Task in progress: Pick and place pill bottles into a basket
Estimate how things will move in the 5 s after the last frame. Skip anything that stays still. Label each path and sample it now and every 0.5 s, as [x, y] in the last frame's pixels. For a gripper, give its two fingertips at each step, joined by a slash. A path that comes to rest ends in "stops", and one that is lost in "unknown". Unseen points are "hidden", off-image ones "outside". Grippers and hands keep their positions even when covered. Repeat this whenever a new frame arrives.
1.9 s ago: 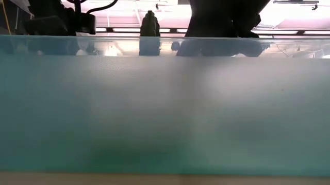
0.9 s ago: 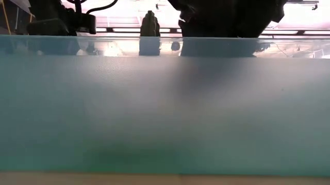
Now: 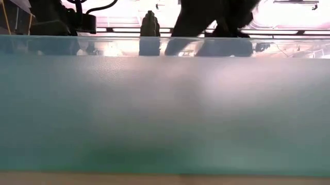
left gripper: [66, 77]/[84, 75] [77, 69]/[95, 67] [64, 75]/[92, 72] [61, 82]/[92, 81] [61, 90]/[92, 88] [66, 98]/[95, 95] [71, 102]/[99, 100] [77, 106]/[100, 104] [81, 108]/[99, 105] [81, 107]/[98, 105] [83, 95]/[100, 92]
right gripper: [164, 55]/[195, 59] [173, 22]/[222, 24] outside outside outside outside outside outside outside outside outside

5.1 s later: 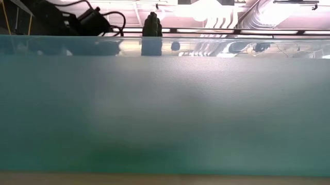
white pill bottle: hidden hidden hidden [102, 0] hidden [174, 0] [183, 0] [196, 1] [198, 3] [197, 6] [196, 8]
left gripper: [84, 91]/[100, 89] [77, 64]/[95, 62] [85, 29]/[104, 27] [96, 0]/[117, 0] [127, 0]/[148, 0] [152, 0]/[175, 0] [168, 0]/[192, 0] [180, 0]/[205, 0] [182, 2]/[207, 0] [181, 4]/[206, 0] [181, 7]/[205, 0]

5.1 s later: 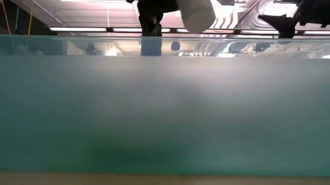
white pill bottle: [195, 9] [196, 8] [196, 9] [190, 14] [198, 13] [226, 16] [242, 51] [253, 82] [258, 96] [260, 105] hidden
left gripper: [180, 7]/[205, 0] [181, 7]/[206, 0] [181, 8]/[205, 1] [177, 14]/[200, 4] [184, 11]/[208, 2] [215, 3]/[229, 5] [249, 21]/[235, 34] [266, 45]/[244, 53] [272, 48]/[247, 58] [270, 46]/[242, 60] outside
right gripper: [258, 16]/[281, 42] [261, 24]/[279, 27] [261, 33]/[276, 19] [254, 48]/[266, 41] [258, 49]/[261, 56] [268, 50]/[267, 58] [270, 51]/[273, 58] [271, 51]/[276, 58] [270, 52]/[276, 58] stops

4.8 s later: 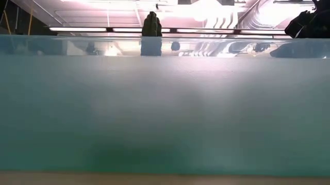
left gripper: outside outside outside [107, 4]/[124, 0] [93, 17]/[112, 0] [78, 30]/[96, 1] [68, 41]/[84, 11] [65, 52]/[76, 32] [62, 61]/[70, 49] [63, 60]/[72, 48] [64, 59]/[75, 48]

